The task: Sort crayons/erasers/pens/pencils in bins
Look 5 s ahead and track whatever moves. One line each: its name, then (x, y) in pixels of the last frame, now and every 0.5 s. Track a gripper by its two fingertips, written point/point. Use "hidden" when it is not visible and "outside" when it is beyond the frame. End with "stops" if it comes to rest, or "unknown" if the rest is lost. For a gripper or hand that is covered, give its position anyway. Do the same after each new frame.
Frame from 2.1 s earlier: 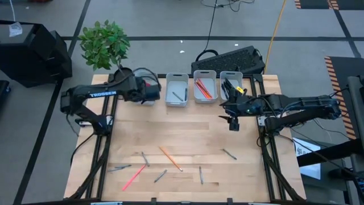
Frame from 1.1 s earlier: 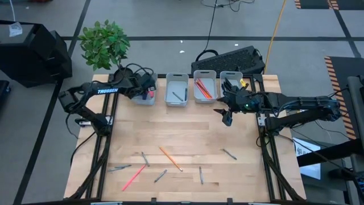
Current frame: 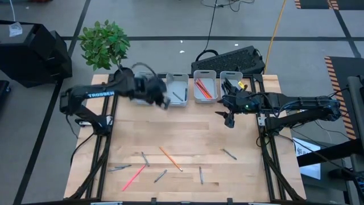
robot's left gripper: (157, 97)/(162, 100) (150, 149)/(158, 149) (154, 179)/(162, 178) (140, 166)/(147, 164) (141, 161)/(147, 159) (144, 158)/(150, 156) (147, 156)/(149, 155) (150, 152)/(151, 151) (161, 132)/(162, 131) (177, 88)/(177, 88) (173, 85)/(174, 85)
robot's right gripper: (215, 112)/(217, 102) (217, 123)/(216, 113) (223, 146)/(222, 135) (225, 156)/(224, 145) (227, 158)/(225, 147) (225, 155)/(223, 144) (224, 153)/(223, 143) (225, 156)/(223, 145) (224, 144)/(222, 133) (222, 121)/(222, 110) (218, 113)/(219, 103)

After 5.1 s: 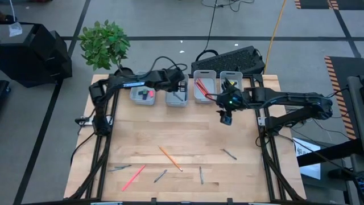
gray crayon: (229, 154) (229, 154) (229, 154) (229, 154) hidden hidden hidden (192, 125) stops
robot's left gripper: (174, 87)/(175, 87) (173, 91)/(176, 92) (172, 89)/(177, 91) (163, 101)/(167, 105) (161, 119)/(165, 125) (160, 117)/(165, 122) (174, 124)/(177, 129) (184, 119)/(186, 127) (185, 117)/(186, 125) (192, 124)/(192, 130) (194, 125)/(194, 129)
robot's right gripper: (217, 111)/(219, 102) (211, 111)/(214, 103) (215, 128)/(219, 120) (224, 147)/(228, 140) (227, 156)/(231, 151) (228, 155)/(229, 154) (217, 149)/(217, 148) (192, 128)/(192, 127) (190, 122)/(190, 121) stops

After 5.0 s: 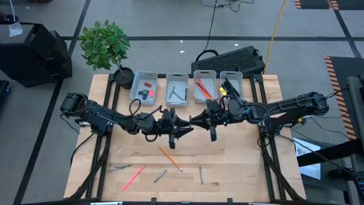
gray crayon: (190, 122) (193, 119) hidden hidden hidden hidden hidden (183, 94) stops
robot's left gripper: (194, 125)/(194, 129) (194, 127)/(195, 128) (182, 93)/(183, 93) (177, 92)/(178, 92) (174, 93)/(179, 95) (173, 89)/(177, 91) (172, 103)/(175, 107) (173, 107)/(176, 112) stops
robot's right gripper: (190, 121)/(190, 121) (192, 124)/(191, 120) (218, 105)/(219, 94) (218, 123)/(219, 114) (226, 148)/(225, 139) (255, 162)/(253, 152) (264, 165)/(265, 152) (264, 167)/(264, 155) (250, 171)/(251, 158) (243, 171)/(251, 166) (247, 165)/(250, 165)

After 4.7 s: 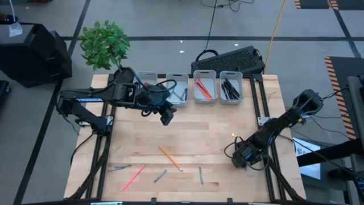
gray crayon: hidden hidden hidden (202, 124) (196, 119) (195, 118) hidden hidden hidden (174, 92) (174, 92)
robot's left gripper: (173, 105)/(177, 110) (173, 105)/(177, 110) (177, 106)/(179, 111) (185, 109)/(184, 115) (199, 112)/(198, 121) (200, 116)/(200, 119) (197, 114)/(197, 115) (176, 88)/(177, 88) (177, 89)/(178, 89) (173, 89)/(177, 91) (164, 87)/(169, 92)
robot's right gripper: (245, 167)/(252, 164) (247, 164)/(247, 164) (228, 154)/(228, 154) (199, 127)/(200, 127) (195, 123)/(195, 122) (193, 121)/(193, 121) (194, 122)/(194, 118) (211, 111)/(213, 102) (214, 117)/(215, 108) (205, 141)/(205, 131) (203, 172)/(197, 163)

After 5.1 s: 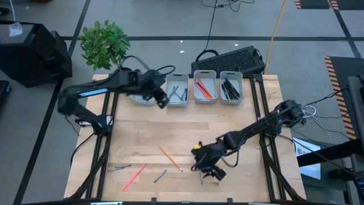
gray crayon: (201, 175) hidden hidden hidden hidden (196, 134) (197, 129) (198, 123) (200, 118) (199, 116) hidden
robot's left gripper: (162, 90)/(166, 95) (159, 109)/(162, 115) (159, 117)/(163, 123) (162, 120)/(166, 126) (168, 130)/(171, 135) (179, 121)/(181, 130) (194, 120)/(196, 128) (206, 118)/(207, 127) (205, 121)/(206, 123) (201, 113)/(201, 114) (182, 87)/(182, 88)
robot's right gripper: (203, 177)/(196, 169) (205, 184)/(196, 180) (207, 180)/(203, 179) (208, 178)/(207, 178) (201, 168)/(200, 168) (196, 136)/(196, 135) (197, 118)/(197, 117) (198, 116)/(198, 115) (199, 116)/(199, 115) (202, 118)/(201, 109) (216, 116)/(215, 104)

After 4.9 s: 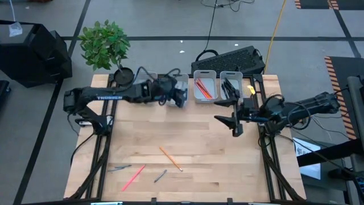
robot's left gripper: (184, 91)/(185, 92) (173, 83)/(174, 83) (174, 92)/(174, 92) (172, 92)/(175, 94) (165, 102)/(168, 104) (155, 148)/(159, 151) (130, 165)/(131, 171) (125, 162)/(125, 167) (128, 164)/(128, 165) (134, 161)/(134, 162) (161, 139)/(161, 141)
robot's right gripper: (215, 116)/(214, 103) (210, 108)/(212, 97) (207, 98)/(211, 89) (207, 97)/(211, 88) (206, 103)/(210, 93) (206, 103)/(210, 93) (206, 112)/(208, 101) (207, 116)/(208, 105) stops

